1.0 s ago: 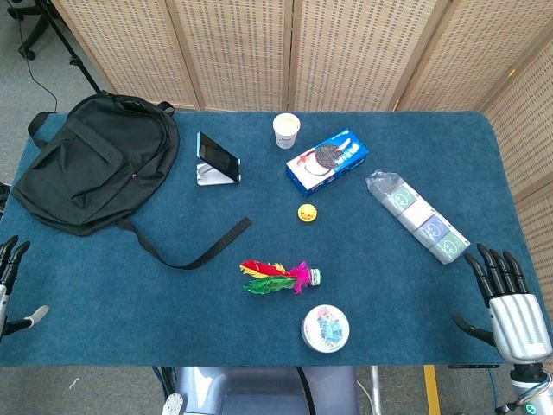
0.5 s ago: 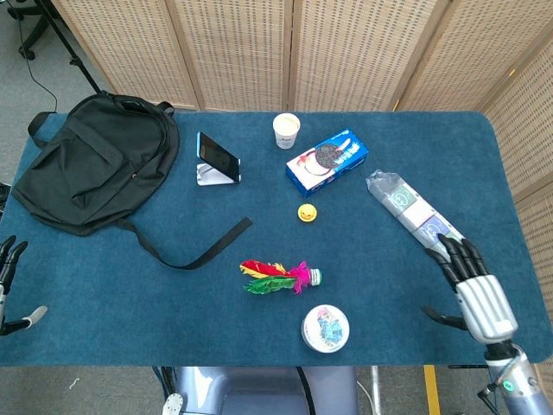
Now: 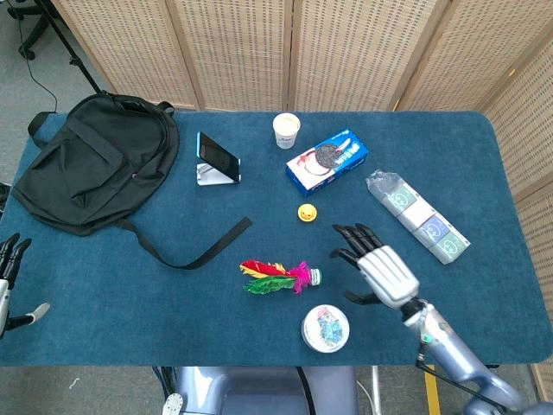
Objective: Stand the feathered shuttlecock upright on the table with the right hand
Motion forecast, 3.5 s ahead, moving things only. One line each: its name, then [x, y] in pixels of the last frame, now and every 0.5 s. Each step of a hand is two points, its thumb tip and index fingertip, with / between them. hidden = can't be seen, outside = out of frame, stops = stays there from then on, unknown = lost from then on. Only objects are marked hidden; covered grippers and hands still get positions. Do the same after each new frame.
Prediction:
colorful feathered shuttlecock: [281, 277] [281, 277] [281, 277] [281, 276] [278, 273] [261, 258] [275, 248] [296, 245]
right robot hand: [345, 294]/[331, 255] [288, 278]/[275, 247] [265, 276]/[258, 257] [261, 273]/[256, 260] [265, 271]/[262, 262] [265, 260]/[260, 250] [283, 250]/[276, 236] [304, 244]/[294, 225]

